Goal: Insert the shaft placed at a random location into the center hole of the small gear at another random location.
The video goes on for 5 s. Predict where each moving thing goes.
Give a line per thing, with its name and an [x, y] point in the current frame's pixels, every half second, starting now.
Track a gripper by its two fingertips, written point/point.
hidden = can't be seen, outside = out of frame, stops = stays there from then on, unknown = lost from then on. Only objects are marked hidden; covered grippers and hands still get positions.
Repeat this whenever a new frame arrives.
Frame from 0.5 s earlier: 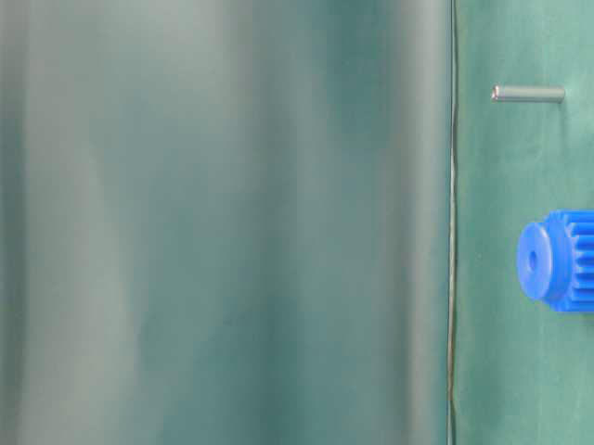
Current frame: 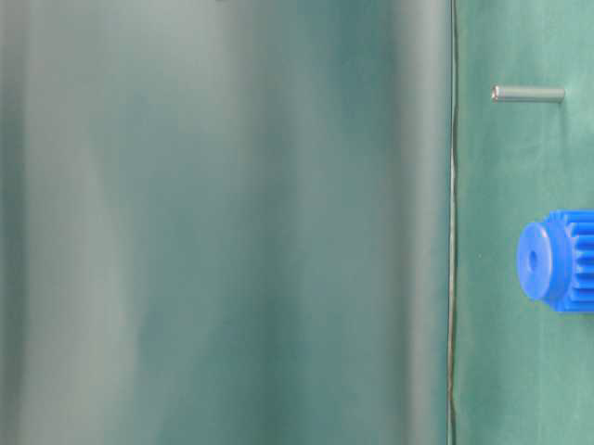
silver metal shaft: [528, 94] [527, 93] [527, 93] [526, 93] [500, 96] [419, 105] [422, 133] [430, 212] [446, 266] [487, 263] [516, 262]
black robot gripper: outside outside outside [504, 112]/[500, 108] [477, 115]/[473, 112] [396, 124]/[394, 121] [397, 152]/[394, 149] [401, 233]/[398, 228] [415, 288]/[412, 283] [453, 286]/[450, 282] [484, 286]/[480, 281]

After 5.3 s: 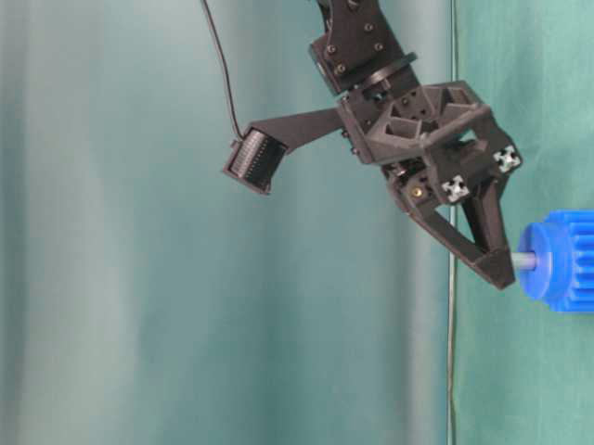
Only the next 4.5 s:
silver metal shaft: [536, 261] [554, 261] stops
black robot gripper: [505, 286]/[501, 281] [522, 285]/[517, 279] [516, 291]/[510, 279] [511, 297]/[502, 279] [447, 275]/[441, 258] [383, 202]/[374, 191] [348, 96]/[337, 103] [335, 45]/[324, 62] stops

